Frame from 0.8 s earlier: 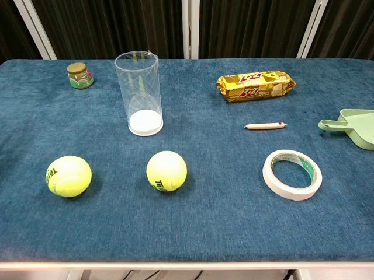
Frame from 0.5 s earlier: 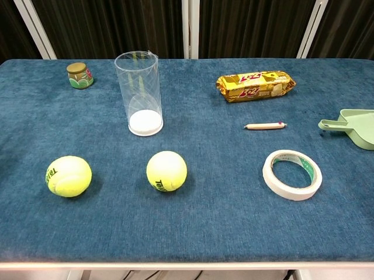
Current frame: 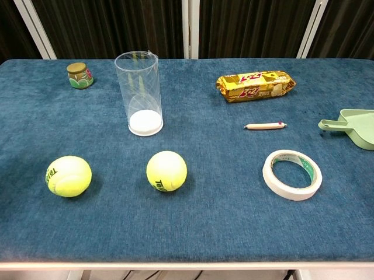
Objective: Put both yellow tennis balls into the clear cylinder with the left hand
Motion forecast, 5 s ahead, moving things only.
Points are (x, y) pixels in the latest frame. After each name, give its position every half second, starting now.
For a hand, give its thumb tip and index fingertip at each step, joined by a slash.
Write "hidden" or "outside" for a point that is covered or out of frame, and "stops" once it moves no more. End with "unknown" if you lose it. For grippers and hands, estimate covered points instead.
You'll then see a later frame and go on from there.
yellow tennis ball: (69, 176) (69, 176) (69, 176) (69, 177) (68, 167) (44, 56) (84, 25) (122, 36) (136, 80) (144, 114) (146, 115)
white and black robot hand: outside (30, 188)/(79, 108) (46, 200)/(93, 136) (54, 201)/(91, 155) (58, 188)/(85, 150) (37, 80)/(65, 39) (80, 48)/(99, 6) (119, 57)/(132, 17) (126, 56)/(140, 14) (131, 82)/(157, 35) (145, 137)/(181, 94)

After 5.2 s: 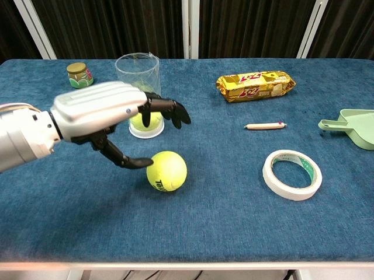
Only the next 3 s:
yellow tennis ball: (167, 171) (167, 171) (168, 173) (178, 141) (150, 23) (133, 45) (138, 82)
white and black robot hand: (153, 162)/(189, 123) (155, 188)/(195, 147) (161, 191)/(187, 163) (172, 164)/(199, 127) (150, 47)/(164, 7) (133, 65)/(147, 29) (129, 59)/(144, 16)

